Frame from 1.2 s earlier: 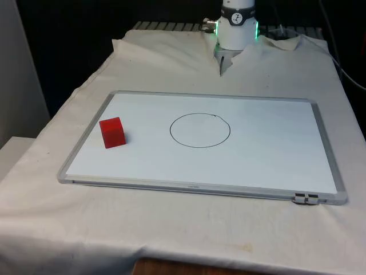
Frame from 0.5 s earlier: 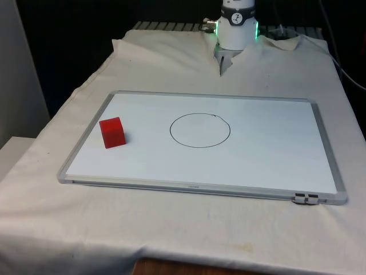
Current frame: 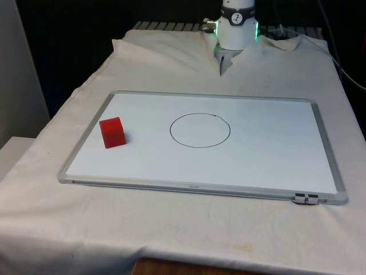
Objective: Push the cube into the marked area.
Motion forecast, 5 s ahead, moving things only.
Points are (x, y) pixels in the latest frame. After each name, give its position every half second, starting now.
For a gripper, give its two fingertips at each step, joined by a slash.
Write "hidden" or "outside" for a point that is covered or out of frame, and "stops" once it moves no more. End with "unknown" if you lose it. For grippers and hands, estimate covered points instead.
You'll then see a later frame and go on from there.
red cube: (113, 132) (113, 132) (113, 132) (113, 132) (113, 132) (113, 132) (113, 132) (113, 132) (119, 131) (126, 130) (134, 129)
black robot gripper: outside (190, 18)/(191, 17) (169, 39)/(170, 38) (152, 56)/(153, 55) (132, 74)/(133, 73) (112, 92)/(114, 91) (96, 106)/(98, 104) (82, 119)/(84, 117) (94, 124)/(96, 122) (106, 129)/(108, 127) (117, 131)/(119, 129)

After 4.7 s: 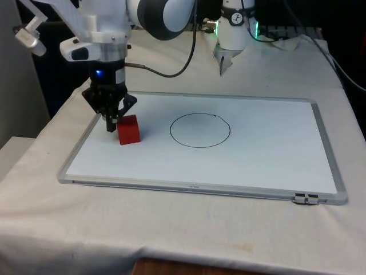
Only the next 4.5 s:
red cube: (128, 129) (138, 129) (147, 129) (156, 129) (161, 124) (168, 122) (184, 120) (198, 116) (201, 115) (201, 115)
black robot gripper: (110, 131)/(113, 129) (122, 131)/(124, 129) (133, 133)/(134, 132) (143, 137)/(145, 135) (146, 131)/(148, 129) (152, 124)/(154, 122) (169, 117)/(171, 115) (185, 109)/(187, 108) (190, 101)/(192, 100) (189, 84)/(190, 82)

